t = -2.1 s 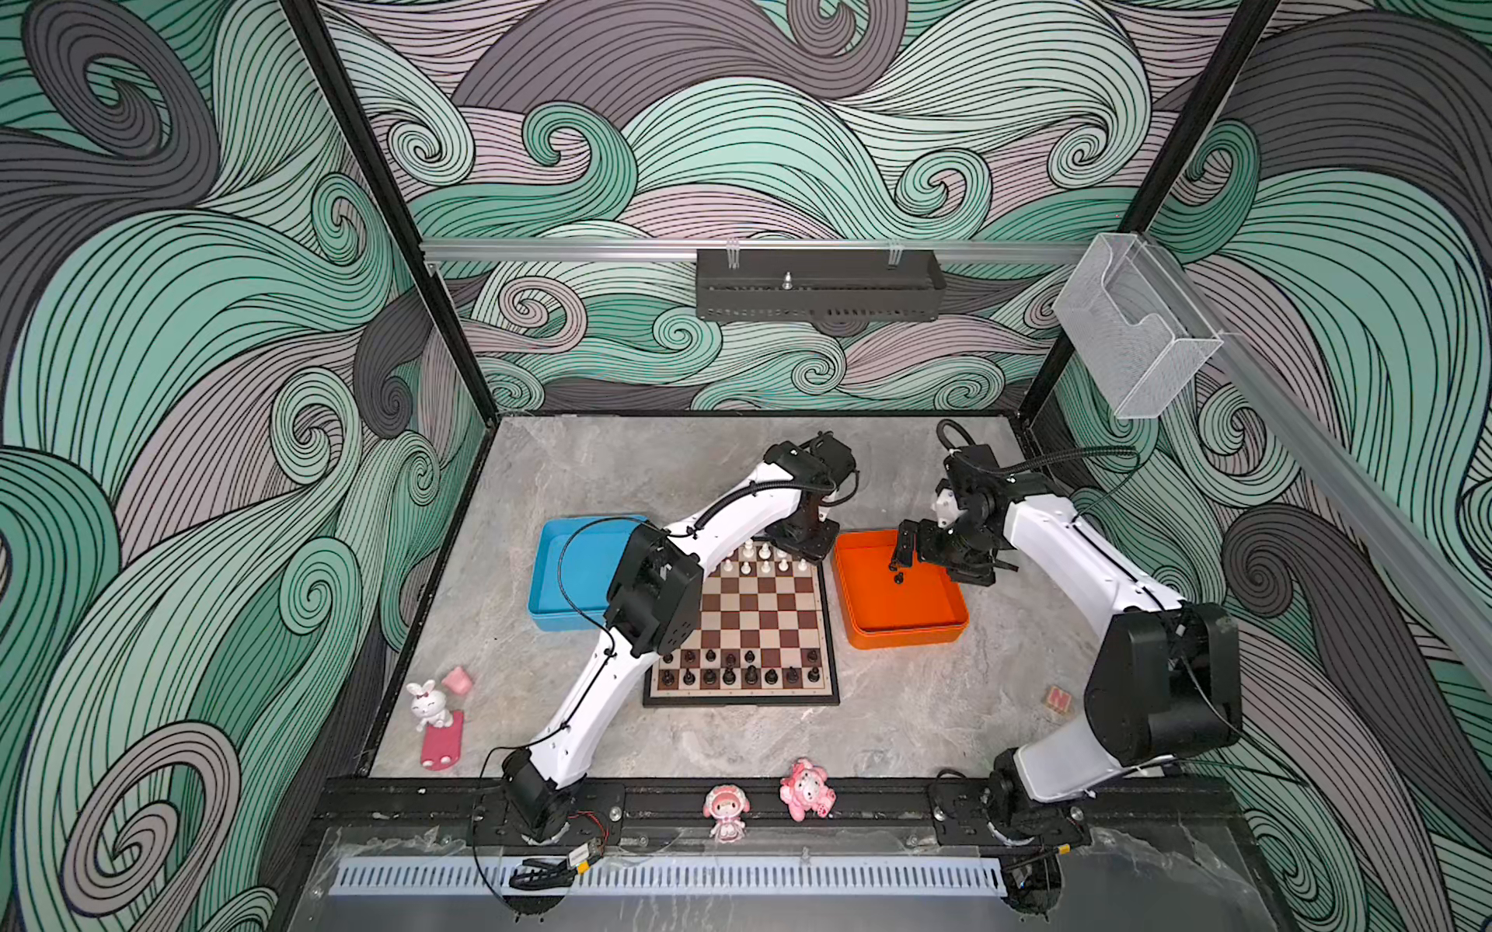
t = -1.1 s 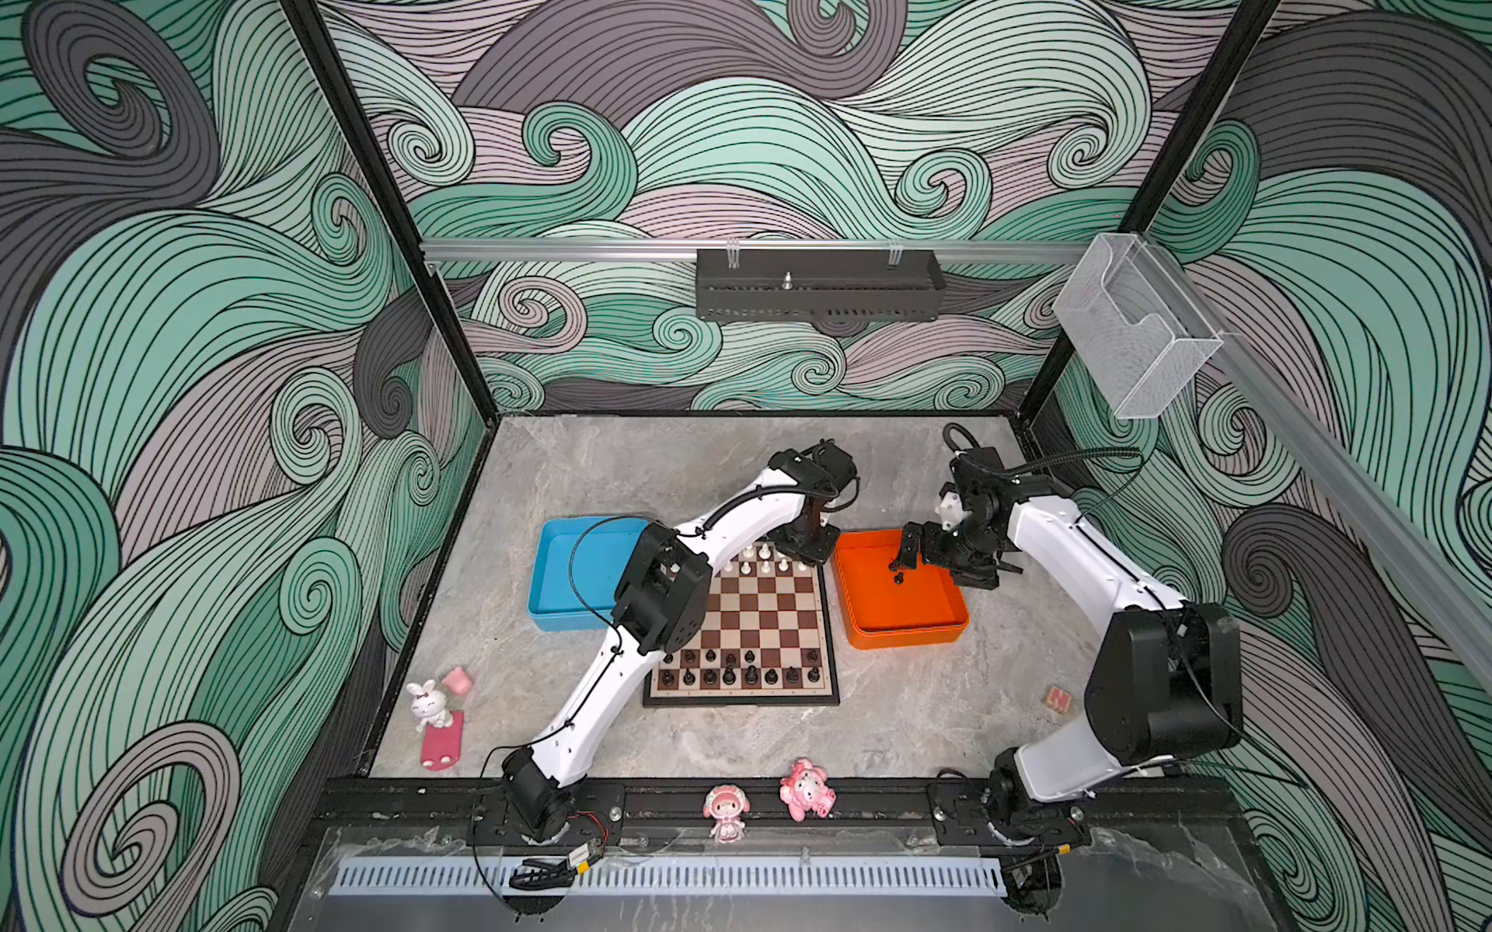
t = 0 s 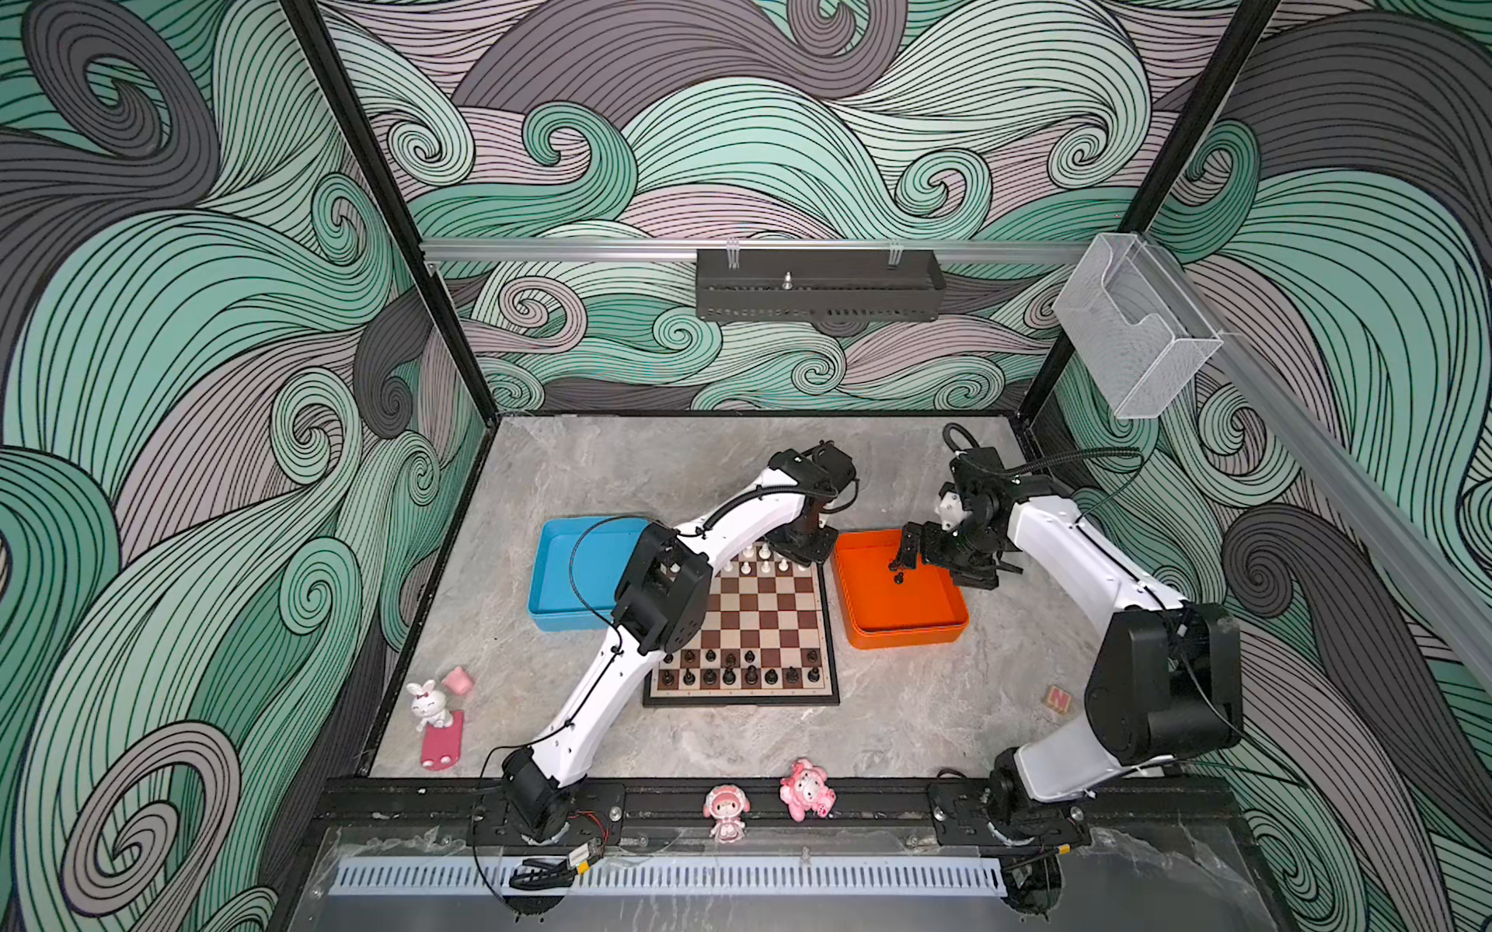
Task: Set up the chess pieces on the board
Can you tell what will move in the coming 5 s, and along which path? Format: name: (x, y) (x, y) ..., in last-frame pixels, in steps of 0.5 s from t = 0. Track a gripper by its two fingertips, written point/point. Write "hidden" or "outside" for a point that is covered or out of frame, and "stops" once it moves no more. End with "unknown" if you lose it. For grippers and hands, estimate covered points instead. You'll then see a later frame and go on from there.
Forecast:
robot's left gripper: (803, 558)/(808, 561) (803, 560)/(806, 561) (802, 559)/(806, 561) (804, 557)/(808, 559) (803, 561)/(807, 563) (803, 561)/(807, 563) (802, 560)/(806, 562) (800, 560)/(807, 564) (799, 554)/(812, 561) (793, 542)/(821, 555) (752, 515)/(795, 534)

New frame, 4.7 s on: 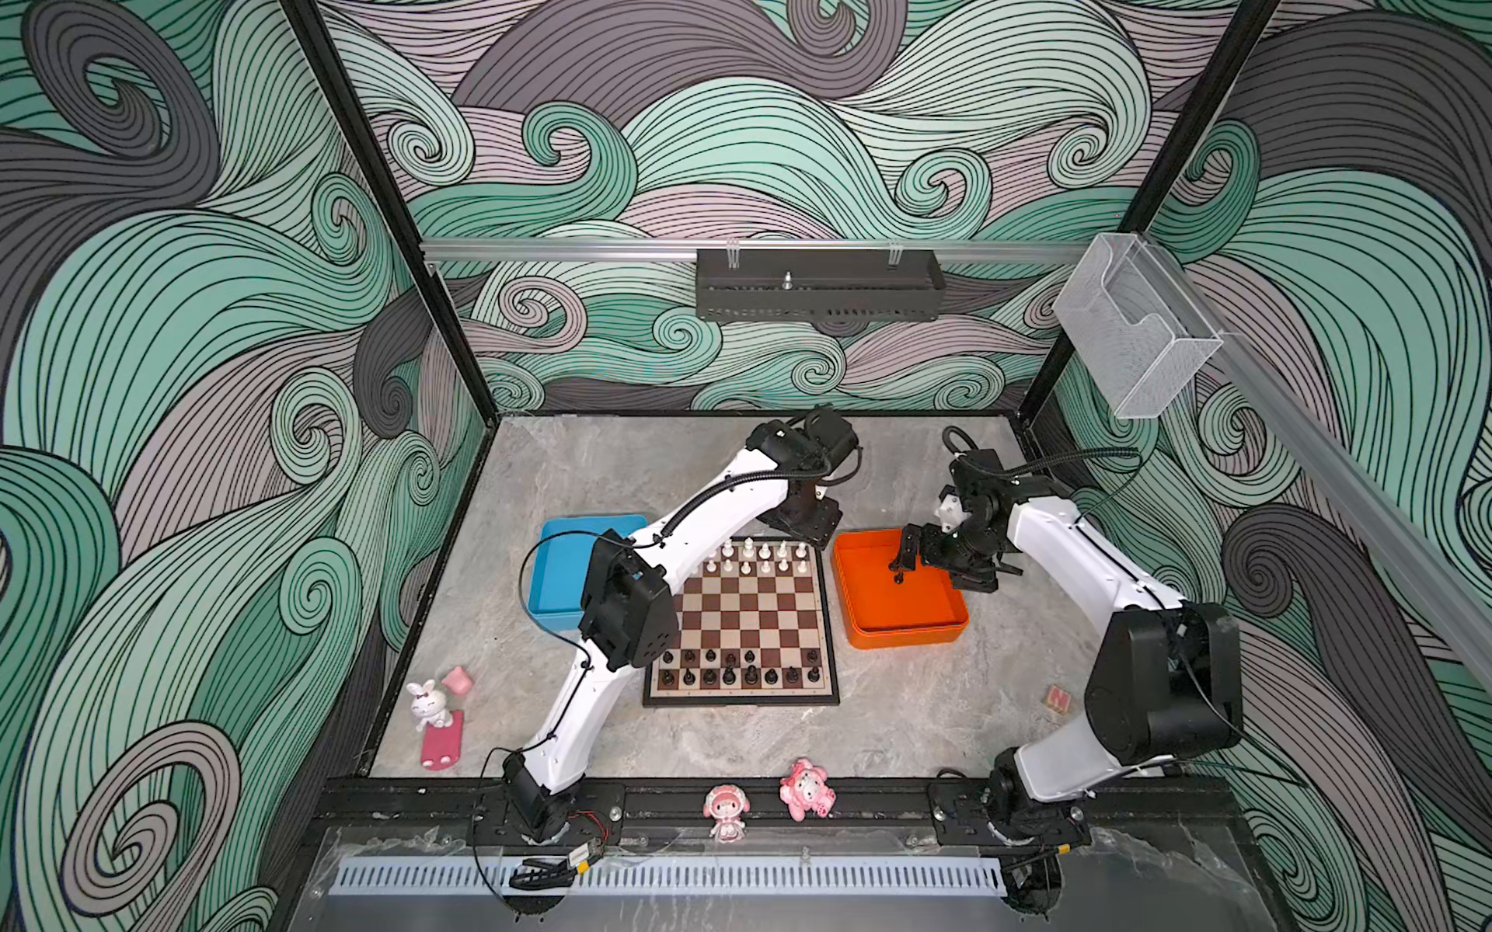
black chess pawn: (900, 576) (900, 576) (900, 576) (900, 576) (900, 576) (900, 576) (900, 574) (891, 569) (825, 622) (792, 650) (790, 651)
robot's left gripper: (785, 521)/(821, 538) (713, 512)/(757, 526) (589, 519)/(636, 514) (579, 525)/(624, 516) (583, 529)/(628, 519) stops
robot's right gripper: (896, 568)/(952, 584) (885, 565)/(937, 578) (893, 577)/(920, 581) (894, 572)/(911, 575) (893, 576)/(907, 578) (896, 576)/(903, 577) (897, 575)/(903, 576) (890, 568)/(895, 568) (821, 617)/(826, 615) (795, 646)/(800, 644) (790, 648)/(794, 646)

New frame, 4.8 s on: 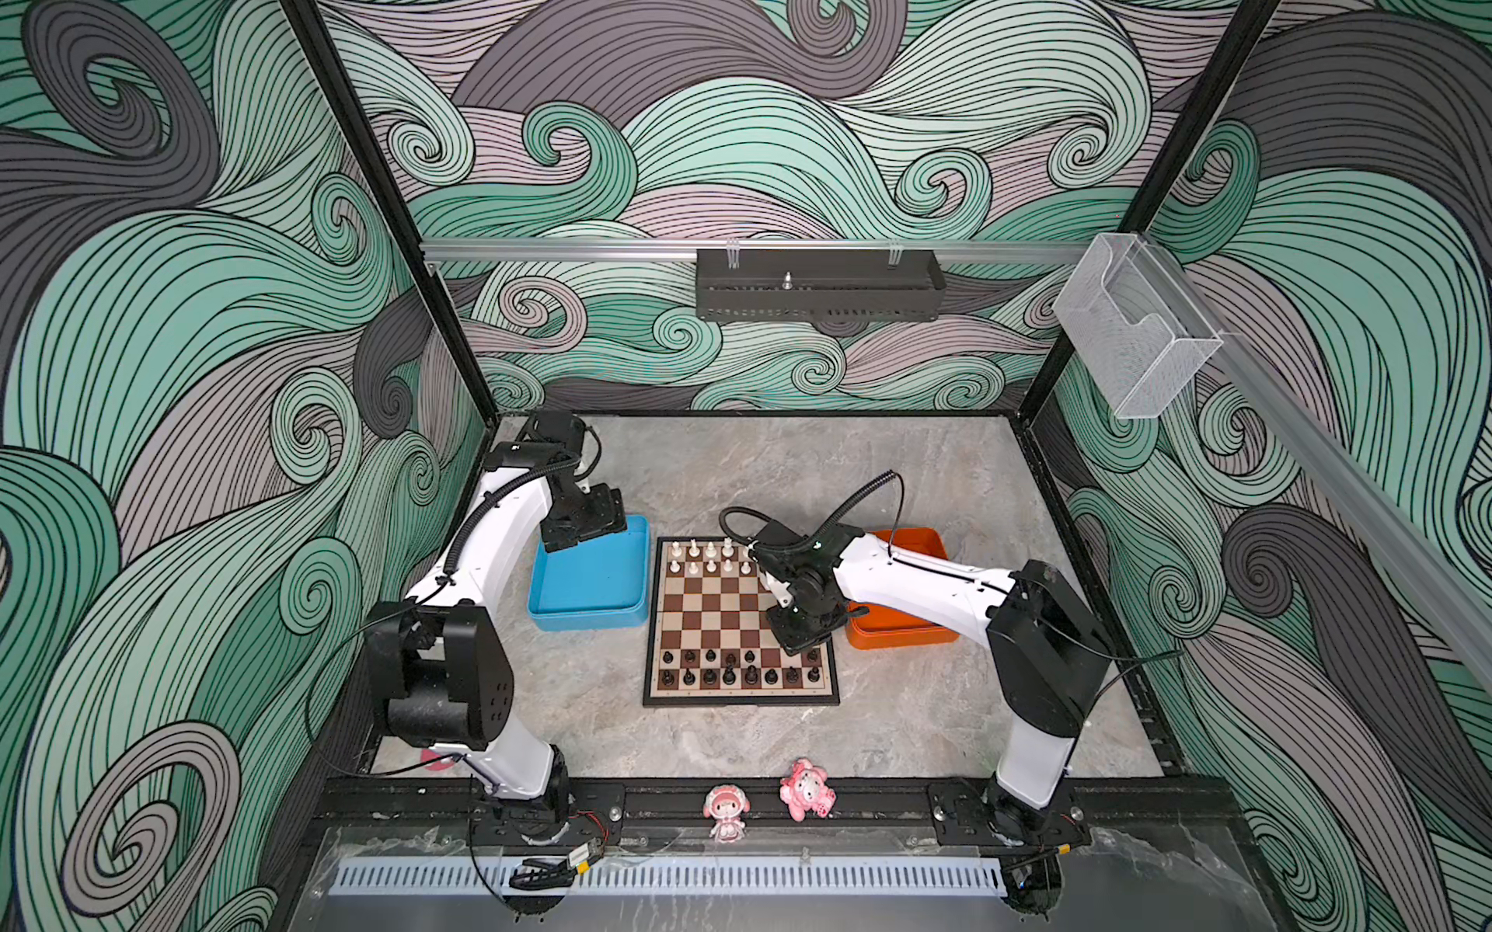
robot's left gripper: (578, 539)/(621, 525) (579, 538)/(622, 525) (580, 539)/(623, 525) (582, 539)/(625, 525) (584, 539)/(626, 525) (584, 539)/(626, 525) (584, 539)/(627, 525) (584, 539)/(627, 525) (584, 539)/(626, 525) (595, 528)/(639, 516) (665, 520)/(716, 524)
robot's right gripper: (792, 649)/(796, 647) (789, 650)/(794, 648) (789, 651)/(794, 649) (789, 653)/(794, 651) (790, 657)/(796, 654) (790, 657)/(796, 654) (789, 656)/(795, 654) (784, 658)/(799, 651) (777, 625)/(797, 618) (828, 556)/(886, 554) (876, 546)/(932, 553)

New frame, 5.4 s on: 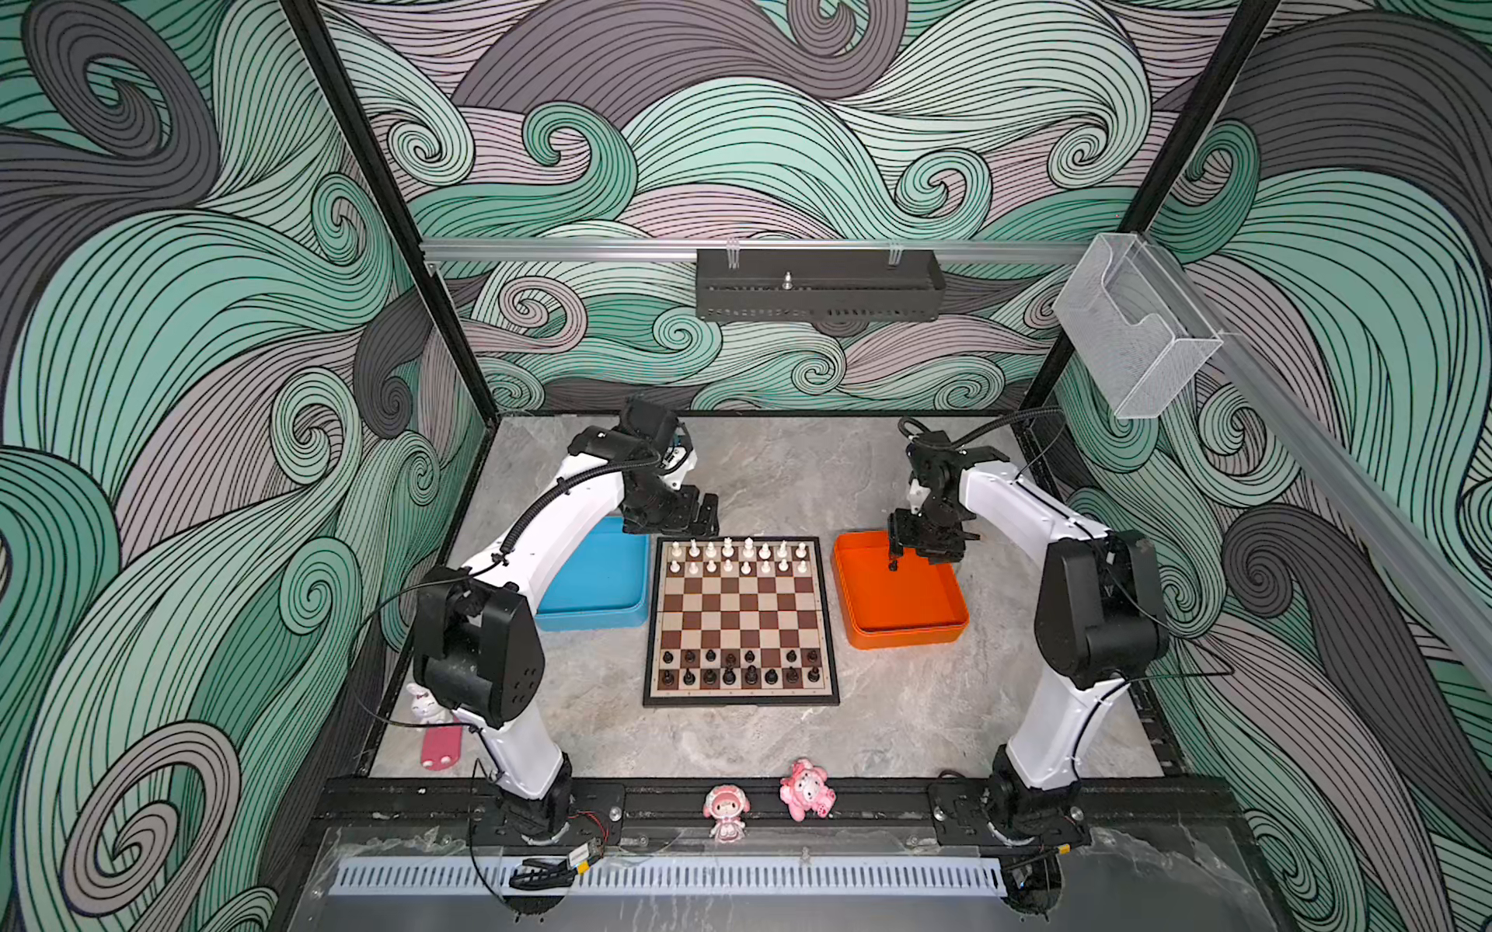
black chess pawn: (893, 564) (893, 564) (893, 564) (893, 564) (893, 562) (887, 559) (839, 581) (771, 641) (762, 652) stops
robot's left gripper: (665, 527)/(717, 531) (664, 529)/(715, 533) (664, 530)/(715, 533) (665, 531)/(716, 534) (666, 530)/(717, 533) (658, 527)/(709, 529) (593, 533)/(646, 521) (548, 565)/(599, 538) stops
robot's right gripper: (891, 557)/(928, 561) (890, 560)/(912, 563) (890, 565)/(905, 566) (890, 565)/(901, 566) (892, 566)/(898, 567) (897, 555)/(902, 556) (832, 580)/(837, 579) (771, 641)/(775, 639) (768, 650)/(772, 648) stops

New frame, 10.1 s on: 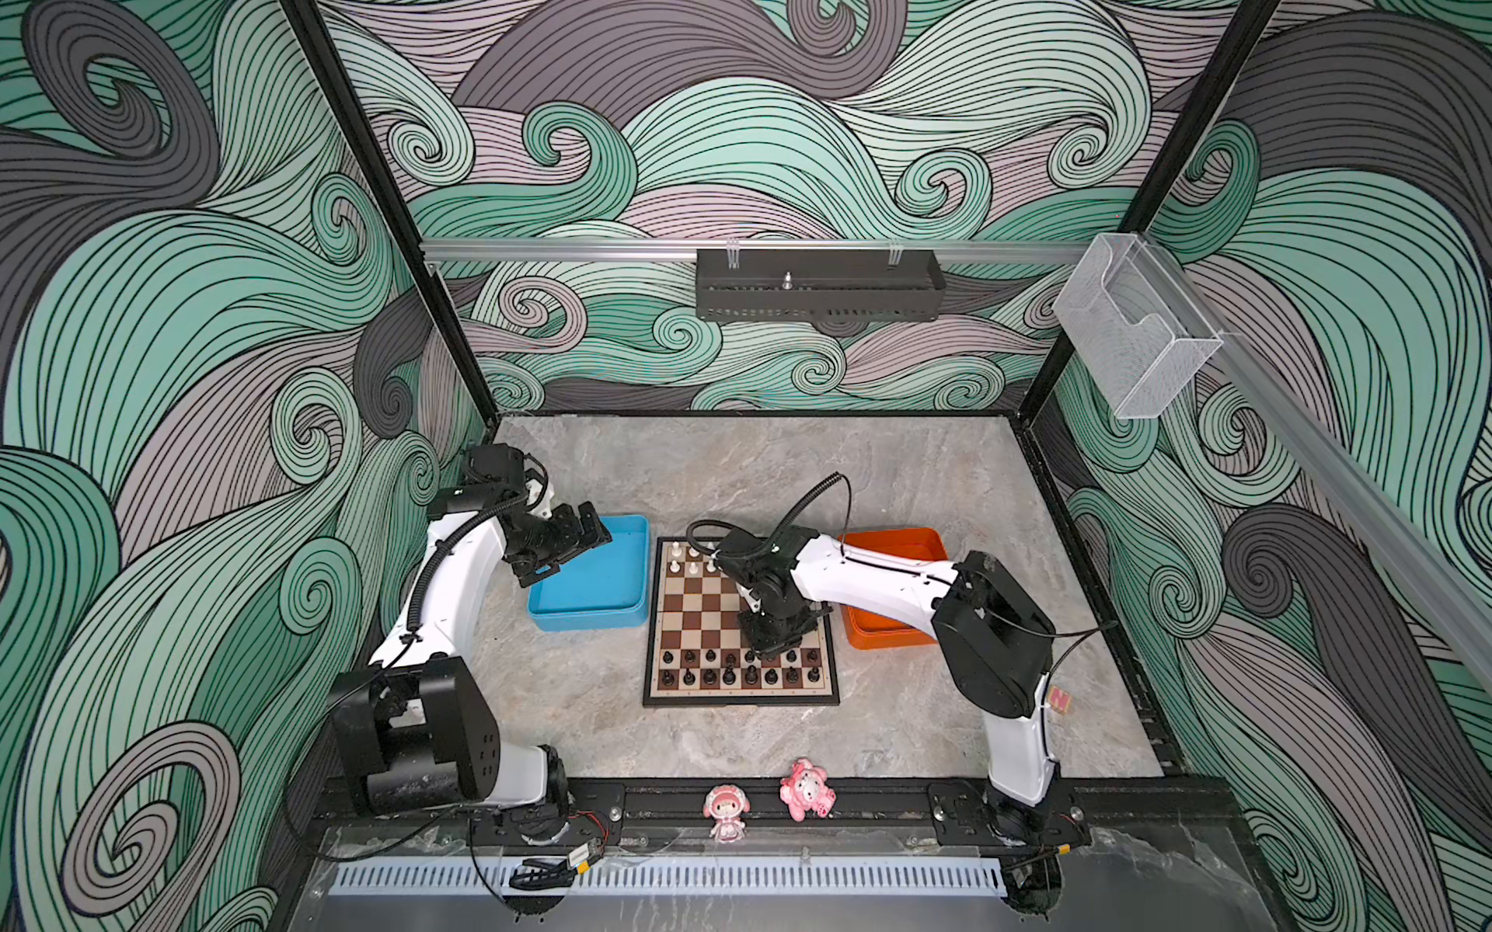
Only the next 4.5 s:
robot's left gripper: (561, 564)/(608, 536) (561, 564)/(608, 536) (559, 564)/(607, 537) (545, 526)/(595, 505) (521, 526)/(576, 515) (514, 531)/(569, 518) (536, 539)/(589, 530) stops
robot's right gripper: (768, 655)/(773, 653) (766, 660)/(777, 655) (758, 641)/(780, 632) (848, 539)/(909, 540) (930, 536)/(993, 552) (937, 552)/(1000, 557) (947, 544)/(1008, 549) (931, 538)/(987, 541) (918, 534)/(972, 533) (918, 534)/(972, 534)

